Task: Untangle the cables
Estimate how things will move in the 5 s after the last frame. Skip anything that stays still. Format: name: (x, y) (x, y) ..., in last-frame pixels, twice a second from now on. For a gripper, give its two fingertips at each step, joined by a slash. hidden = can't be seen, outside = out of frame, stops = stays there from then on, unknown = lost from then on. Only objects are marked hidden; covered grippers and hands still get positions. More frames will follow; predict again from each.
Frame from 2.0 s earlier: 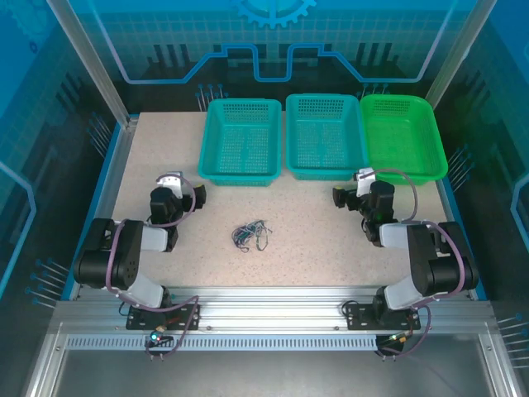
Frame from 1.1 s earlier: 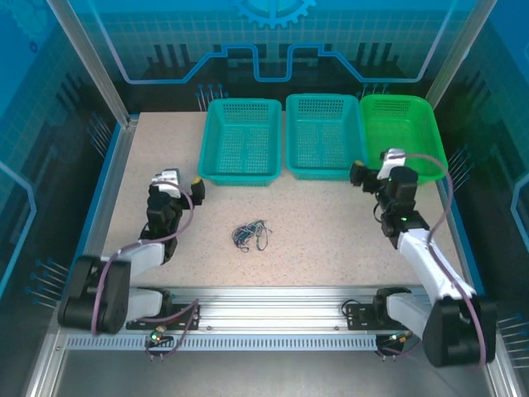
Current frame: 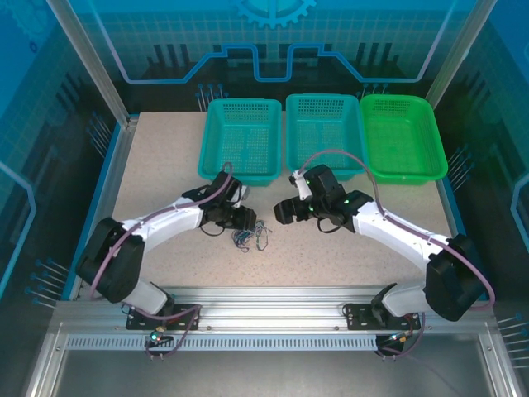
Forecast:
tangle of green and dark cables: (250, 235) (250, 235) (251, 235) (251, 236) (254, 233) (266, 224) (283, 217) (287, 207) (285, 205) (287, 210) (288, 215)
white cable: (251, 233) (251, 233) (252, 233) (252, 233) (254, 230) (263, 220) (278, 212) (281, 202) (267, 191) (248, 180) (229, 170)
white cable: (250, 234) (250, 234) (250, 234) (250, 235) (253, 232) (265, 224) (282, 216) (285, 205) (283, 202) (284, 207) (284, 212)
white cable: (249, 235) (249, 235) (249, 235) (249, 236) (253, 233) (265, 224) (282, 217) (285, 206) (283, 204) (284, 209) (285, 213)
robot's left gripper: (241, 222)/(252, 223) (248, 219)/(255, 220) (249, 219)/(255, 220) (250, 223)/(251, 223) (258, 204)/(258, 204) (221, 175)/(221, 175) (196, 183)/(196, 183) (228, 204)/(243, 207) (272, 191)/(285, 200) (274, 196)/(274, 197) (218, 163)/(218, 163)
robot's right gripper: (278, 211)/(299, 203) (281, 213)/(303, 206) (278, 215)/(299, 208) (274, 216)/(296, 209) (250, 220)/(271, 212) (265, 220)/(274, 218) (291, 213)/(292, 213) (284, 193)/(285, 192) (286, 196)/(286, 195) (283, 195)/(286, 193) (317, 220)/(317, 220)

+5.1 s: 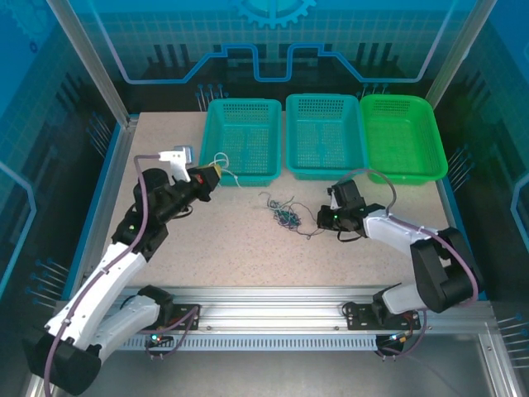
tangle of green and dark cables: (288, 216) (289, 215) (290, 217) (288, 216) (288, 217) (291, 219) (293, 221) (293, 221) (293, 219) (309, 221) (310, 222)
white cable: (226, 168) (242, 183) (255, 188) (266, 201) (276, 199) (284, 197) (290, 197) (293, 192) (295, 185) (234, 165) (228, 122)
white cable: (284, 213) (286, 213) (288, 216) (286, 215) (286, 215) (288, 217) (291, 220) (292, 219) (292, 218) (316, 218) (321, 218)
white cable: (285, 214) (287, 214) (289, 217) (287, 216) (287, 216) (289, 218) (291, 220) (291, 220) (291, 219) (308, 218) (309, 218)
robot's left gripper: (218, 166)/(218, 166) (239, 185)/(239, 185) (232, 184)/(234, 184) (220, 178)/(226, 178) (251, 200)/(264, 204) (273, 198)/(283, 207) (283, 201)/(286, 205) (287, 202)/(292, 207) (285, 200)/(286, 200) (230, 153)/(230, 154) (225, 95)/(225, 95)
robot's right gripper: (320, 219)/(321, 219) (269, 210)/(287, 196) (248, 195)/(249, 195) (293, 216)/(293, 216) (285, 209)/(286, 209) (289, 207)/(289, 207) (297, 201)/(298, 200) (295, 200)/(295, 199) (308, 197)/(309, 197) (360, 217)/(361, 217) (349, 215)/(349, 215)

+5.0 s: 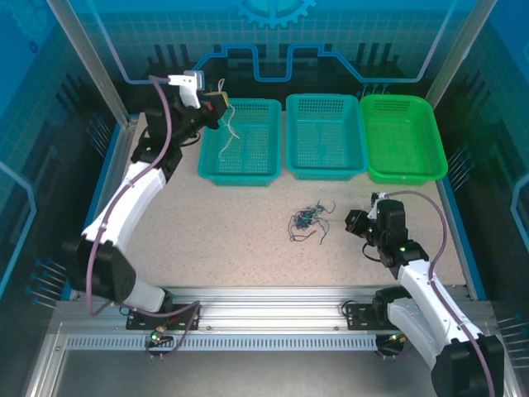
tangle of green and dark cables: (310, 222) (308, 222) (307, 221) (304, 217) (296, 211) (288, 202) (300, 197) (334, 203) (317, 199) (313, 200) (309, 200)
white cable: (228, 122) (245, 147) stops
white cable: (321, 218) (332, 199) (312, 172) (315, 167) (309, 170) (303, 165) (255, 156) (150, 136) (201, 140) (229, 127) (252, 148)
white cable: (309, 218) (308, 218) (308, 216) (305, 212) (298, 206) (291, 198) (301, 194) (335, 201) (324, 198) (322, 198) (317, 197)
robot's left gripper: (224, 95)/(225, 95) (225, 117)/(238, 115) (285, 174)/(293, 189) (312, 192)/(313, 193) (308, 172)/(308, 172) (310, 175)/(310, 176) (240, 158)/(240, 158) (192, 153)/(193, 153) (200, 139)/(201, 139) (225, 99)/(226, 99) (222, 121)/(237, 119)
robot's right gripper: (349, 215)/(349, 215) (335, 201)/(335, 201) (307, 173)/(307, 173) (305, 166)/(306, 166) (323, 216)/(341, 217) (291, 202)/(302, 199) (307, 194)/(308, 194) (342, 213)/(343, 213) (326, 202)/(326, 202) stops

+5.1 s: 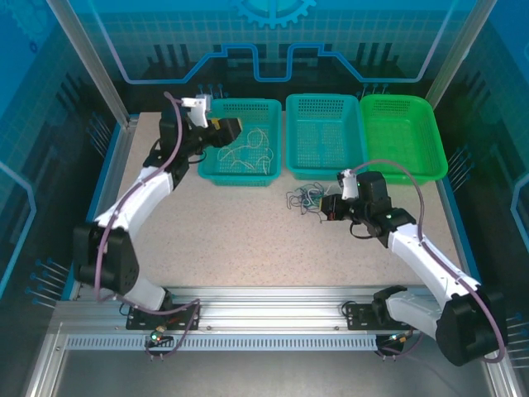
tangle of green and dark cables: (308, 200) (279, 211) (283, 209) (279, 206) (277, 195) (267, 202) (267, 207) (269, 205) (270, 208) stops
white cable: (316, 197) (292, 196) (293, 197) (292, 191) (275, 170) (279, 179) (279, 180) (267, 177) (269, 182) (274, 188) (279, 188)
robot's left gripper: (225, 121)/(240, 121) (265, 183)/(274, 197) (277, 192)/(281, 199) (282, 192)/(282, 192) (258, 177)/(259, 177) (265, 186)/(266, 186) (267, 187)/(267, 188) (258, 190)/(259, 190) (251, 179)/(251, 179) (264, 192)/(265, 192) (265, 192)/(266, 193)
robot's right gripper: (321, 203)/(321, 203) (295, 205)/(295, 204) (294, 204)/(295, 204) (293, 201)/(294, 200) (336, 219)/(337, 219) (283, 210)/(294, 202) (267, 193)/(270, 192) (277, 193)/(279, 192) (304, 207)/(307, 207) (287, 179)/(296, 179) (278, 179)/(280, 179)

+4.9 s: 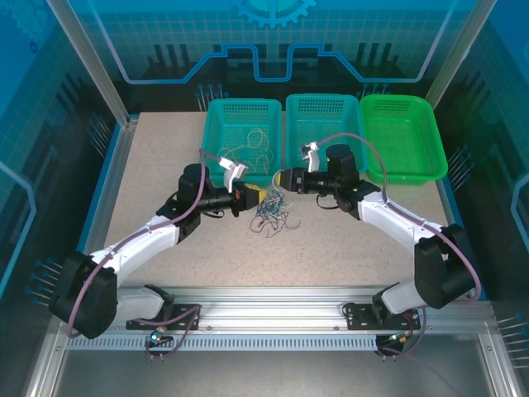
tangle of green and dark cables: (272, 213) (264, 203) (247, 209) (230, 215) (231, 222) (231, 222) (231, 222) (231, 222) (232, 223) (240, 223) (256, 219)
white cable: (275, 191) (296, 175) (343, 178) (390, 181) (331, 152) (288, 127) (266, 141) (243, 154) (239, 156) stops
robot's left gripper: (265, 192)/(266, 193) (246, 184)/(247, 184) (230, 186)/(230, 186) (214, 199)/(215, 199) (218, 195)/(236, 196) (203, 174)/(225, 184) (192, 186)/(218, 189) (194, 191)/(221, 189) (217, 200)/(236, 198) (239, 199)/(240, 199) (248, 190)/(249, 190)
robot's right gripper: (277, 178)/(282, 179) (332, 174)/(333, 174) (388, 182)/(388, 182) (419, 176)/(419, 177) (336, 140)/(336, 140) (288, 88)/(288, 88) (253, 77)/(253, 77) (237, 123)/(254, 119) (286, 161)/(305, 151) (268, 193)/(286, 181) (242, 198)/(250, 190)

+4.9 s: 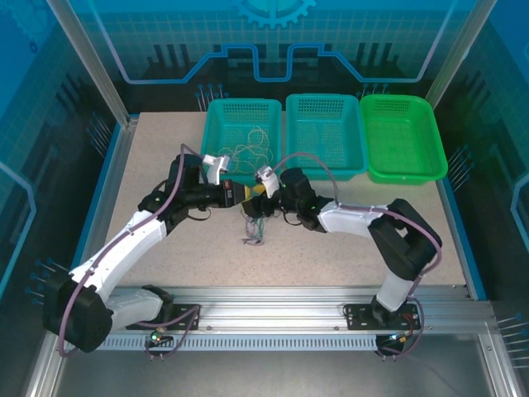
tangle of green and dark cables: (255, 222) (263, 211) (271, 204) (282, 200) (280, 203) (279, 203) (277, 202) (276, 202) (274, 204) (268, 207) (260, 182)
robot's left gripper: (248, 192)/(249, 192) (213, 174)/(214, 174) (204, 182)/(204, 182) (217, 190)/(230, 193) (237, 161)/(250, 169) (262, 187)/(263, 187) (266, 188)/(269, 189) (258, 181)/(259, 181) (260, 193)/(261, 193) (264, 195)/(265, 195) (234, 166)/(235, 166)
robot's right gripper: (242, 202)/(254, 190) (252, 196)/(257, 193) (265, 197)/(267, 195) (279, 191)/(281, 189) (286, 199)/(288, 197) (285, 196)/(286, 194) (283, 195)/(285, 193) (290, 219)/(296, 216) (284, 216)/(298, 207) (275, 199)/(282, 195) (300, 208)/(302, 208)

